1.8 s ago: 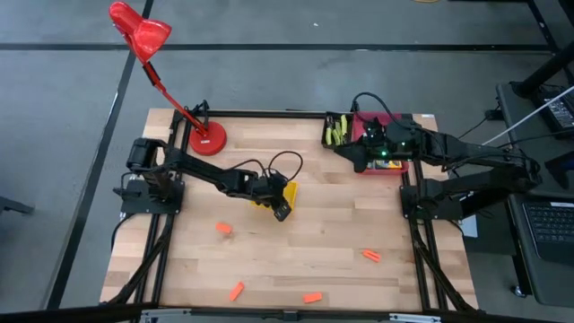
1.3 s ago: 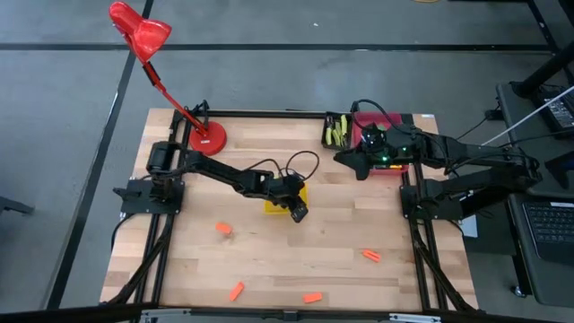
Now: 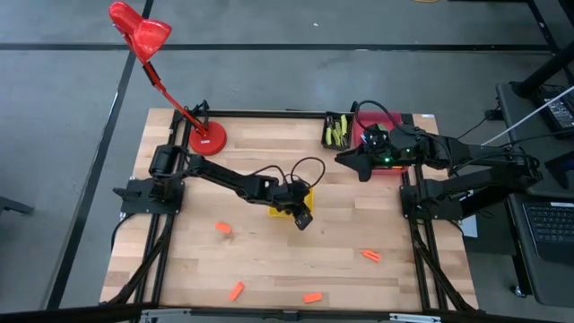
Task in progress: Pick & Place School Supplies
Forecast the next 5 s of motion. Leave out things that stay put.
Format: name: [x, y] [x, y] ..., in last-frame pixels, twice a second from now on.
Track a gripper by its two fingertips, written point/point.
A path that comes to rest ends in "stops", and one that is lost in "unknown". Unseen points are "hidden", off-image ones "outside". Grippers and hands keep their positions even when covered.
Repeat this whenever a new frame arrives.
small orange eraser: [223, 228] hidden hidden [223, 228] hidden hidden hidden hidden hidden [298, 205] [302, 211]
robot's left gripper: [310, 209]/[311, 210] [292, 182]/[294, 185] [230, 215]/[228, 227] [219, 226]/[217, 236] [222, 222]/[220, 231] [228, 223]/[225, 232] [229, 228]/[228, 232] [252, 213]/[251, 217] [286, 187]/[284, 191] [299, 194]/[297, 203] [264, 238]/[266, 249]
robot's right gripper: [335, 159]/[337, 156] [334, 163]/[335, 158] [334, 172]/[334, 165] [335, 168]/[334, 161] [335, 161]/[335, 155] [335, 161]/[335, 155] [335, 161]/[334, 155] [336, 160]/[335, 154] [336, 159]/[335, 153] [340, 162]/[339, 156] [341, 174]/[339, 167]

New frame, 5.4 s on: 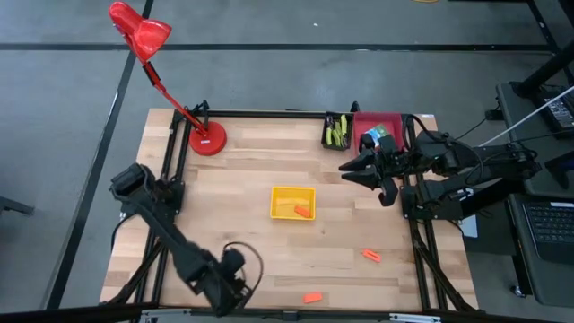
small orange eraser: hidden [237, 291] [237, 291] [237, 290] [238, 290] [246, 283] [254, 275] [272, 252] hidden hidden hidden
robot's left gripper: [235, 281]/[243, 287] [230, 279]/[237, 285] [231, 282]/[240, 289] [230, 289]/[240, 295] [230, 291]/[240, 297] [232, 291]/[237, 294] [242, 287]/[246, 290] [266, 255]/[269, 259] [279, 223]/[282, 228] [285, 206]/[288, 211] [288, 201]/[291, 208]

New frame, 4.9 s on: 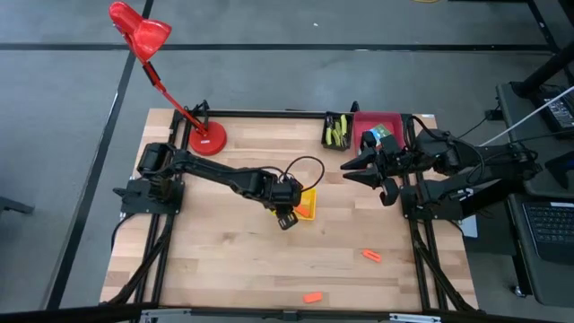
robot's left gripper: [287, 204]/[290, 209] [295, 204]/[299, 212] [290, 235]/[293, 245] [283, 232]/[287, 242] [280, 235]/[284, 245] [276, 242]/[280, 252] [278, 247]/[282, 257] [278, 250]/[282, 261] [277, 249]/[281, 260] [277, 244]/[281, 255] [277, 242]/[281, 252]
robot's right gripper: [343, 176]/[341, 168] [340, 175]/[339, 168] [346, 206]/[344, 199] [369, 243]/[371, 238] [368, 257]/[371, 251] [368, 259]/[372, 252] [370, 260]/[374, 252] [370, 259]/[372, 255] [362, 263]/[364, 258] [330, 244]/[332, 239] [303, 200]/[304, 195]

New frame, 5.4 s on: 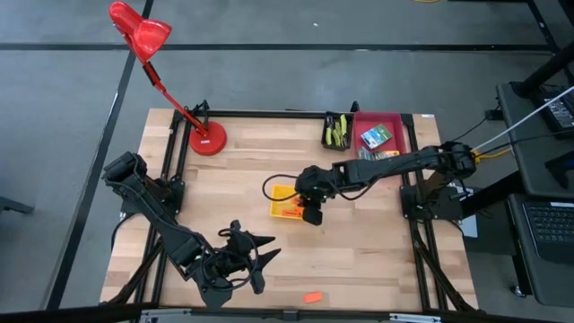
small orange eraser: [300, 201] [291, 198] [282, 196] stops
robot's left gripper: [276, 239]/[281, 249] [275, 239]/[280, 249] [265, 240]/[270, 250] [261, 239]/[266, 248] [261, 242]/[266, 252] stops
robot's right gripper: [299, 205]/[300, 199] [299, 208]/[300, 201] [331, 290]/[327, 282] [325, 303]/[321, 290] [315, 304]/[311, 291] [316, 306]/[313, 293] [313, 302]/[311, 291] [313, 298]/[312, 293] [308, 300]/[307, 294] [304, 303]/[303, 299] [309, 303]/[304, 289]

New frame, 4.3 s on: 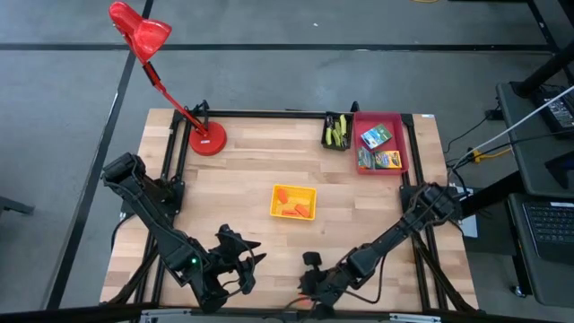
small orange eraser: [310, 300] [309, 300] [309, 299] [309, 299] [308, 295] [300, 265] [296, 217] [295, 202] stops
robot's left gripper: [261, 245]/[266, 254] [261, 244]/[266, 254] [260, 246]/[265, 255] [260, 247]/[265, 256] [260, 246]/[265, 255] [258, 235]/[264, 243] [254, 219]/[261, 227] [240, 209]/[247, 215] [232, 203]/[241, 208] [254, 200]/[257, 207] [239, 170]/[240, 175]
robot's right gripper: [299, 293]/[298, 288] [311, 309]/[307, 300] [311, 304]/[306, 290] [311, 304]/[306, 292] [307, 296]/[306, 292] [302, 271]/[301, 265] [296, 220]/[296, 214] [295, 202]/[295, 196] [304, 205]/[303, 196] [336, 188]/[336, 179] [358, 167]/[359, 160]

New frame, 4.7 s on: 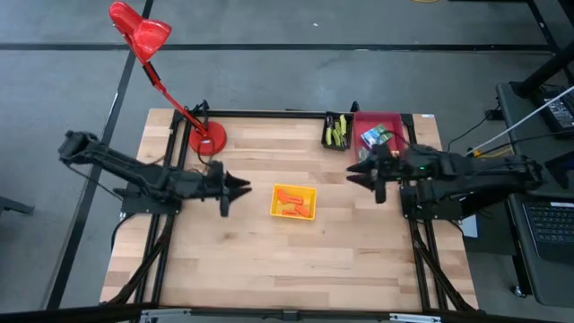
robot's left gripper: [252, 185]/[253, 190] [234, 170]/[235, 174] [232, 176]/[232, 181] [231, 179]/[230, 184] [228, 180]/[228, 182] [226, 192]/[225, 194] stops
robot's right gripper: [346, 179]/[346, 171] [361, 161]/[363, 154] [367, 157]/[369, 148] [387, 154]/[387, 143] [396, 160]/[393, 149] [397, 168]/[394, 158] [392, 172]/[389, 162] [377, 189]/[374, 179] [363, 199]/[361, 188] [358, 200]/[357, 189] [358, 201]/[356, 192]

